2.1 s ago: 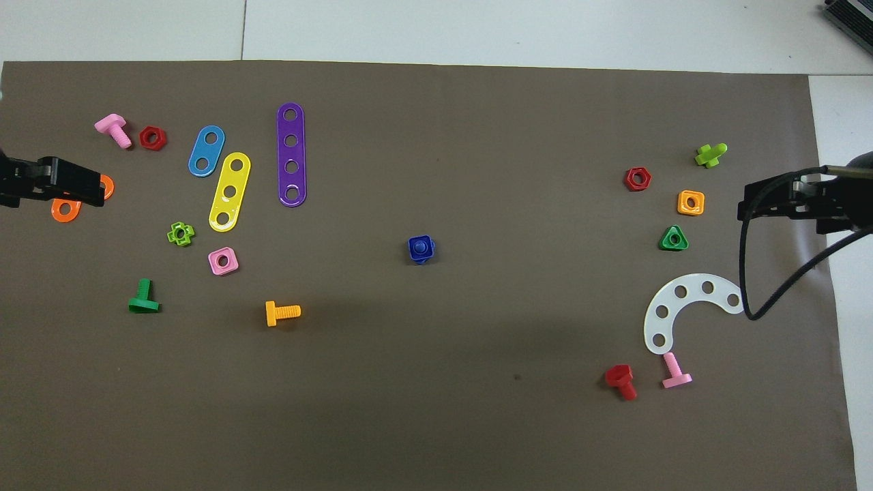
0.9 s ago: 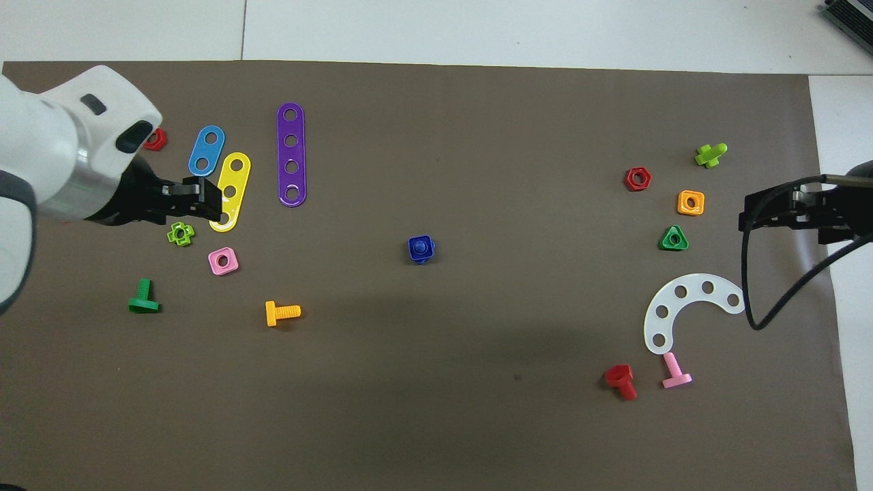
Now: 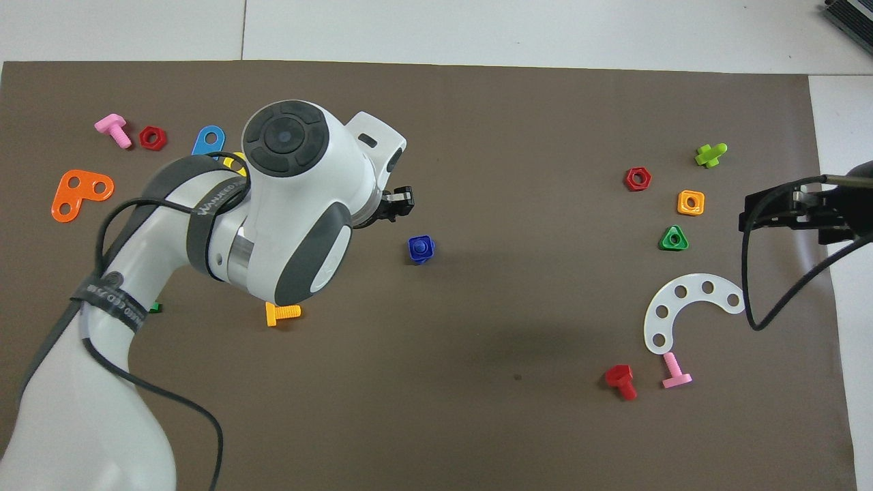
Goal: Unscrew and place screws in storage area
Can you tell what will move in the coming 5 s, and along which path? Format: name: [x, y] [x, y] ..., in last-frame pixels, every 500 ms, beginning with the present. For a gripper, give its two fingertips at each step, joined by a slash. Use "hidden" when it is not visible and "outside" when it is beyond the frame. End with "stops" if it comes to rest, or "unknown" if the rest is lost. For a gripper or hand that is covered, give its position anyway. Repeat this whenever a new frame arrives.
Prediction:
blue square nut: [421, 248] [421, 248] [421, 248] [421, 248] [421, 248] hidden hidden hidden hidden [417, 230] [357, 207]
robot's left gripper: [392, 217]/[363, 222] [431, 217]/[385, 226] [441, 226]/[398, 234] [442, 236]/[403, 241] [438, 246]/[404, 249] [436, 247]/[407, 250] [433, 249]/[410, 251] [433, 249]/[409, 251] [434, 243]/[411, 246] [424, 234]/[400, 238] [372, 206]/[347, 208]

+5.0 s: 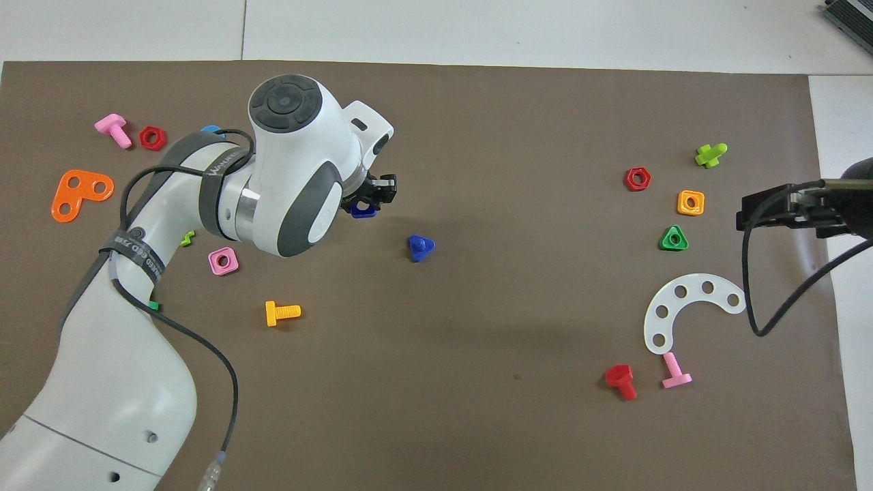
blue square nut: [363, 206] [298, 218] [282, 240] stops
blue screw: [420, 248] [420, 248] [420, 248] hidden hidden hidden hidden hidden [511, 194] [600, 196] [636, 232]
robot's left gripper: [377, 206]/[352, 208] [308, 221]/[285, 218] [295, 244]/[273, 241] [294, 240]/[258, 234] [248, 205]/[197, 201] [175, 189]/[116, 189] [124, 193]/[54, 192] [103, 204]/[26, 205] [109, 207]/[33, 208] [112, 202]/[36, 203] [113, 201]/[38, 201]
robot's right gripper: [817, 230]/[740, 224] [628, 222]/[560, 212] [461, 236]/[408, 230] [448, 239]/[404, 237] [441, 249]/[416, 248] [438, 247]/[418, 246] [437, 246]/[417, 245] [432, 244]/[422, 244] [493, 199]/[482, 198] [628, 190]/[616, 189] [646, 230]/[636, 230]

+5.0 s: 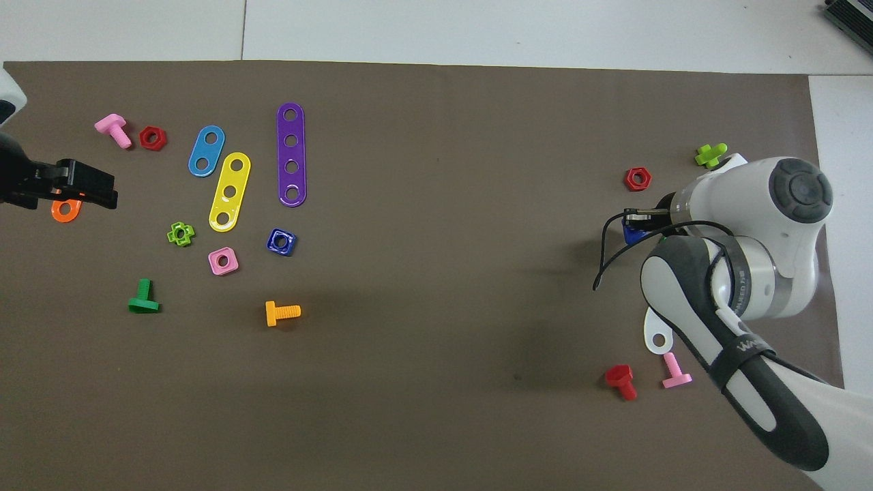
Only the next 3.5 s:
robot's right gripper: [646, 228]/[636, 228] [653, 232]/[643, 231] [660, 230]/[635, 228] [730, 206]/[673, 201] [838, 231]/[762, 224] [861, 236]/[781, 228] [857, 240]/[777, 233] [860, 241]/[778, 235]

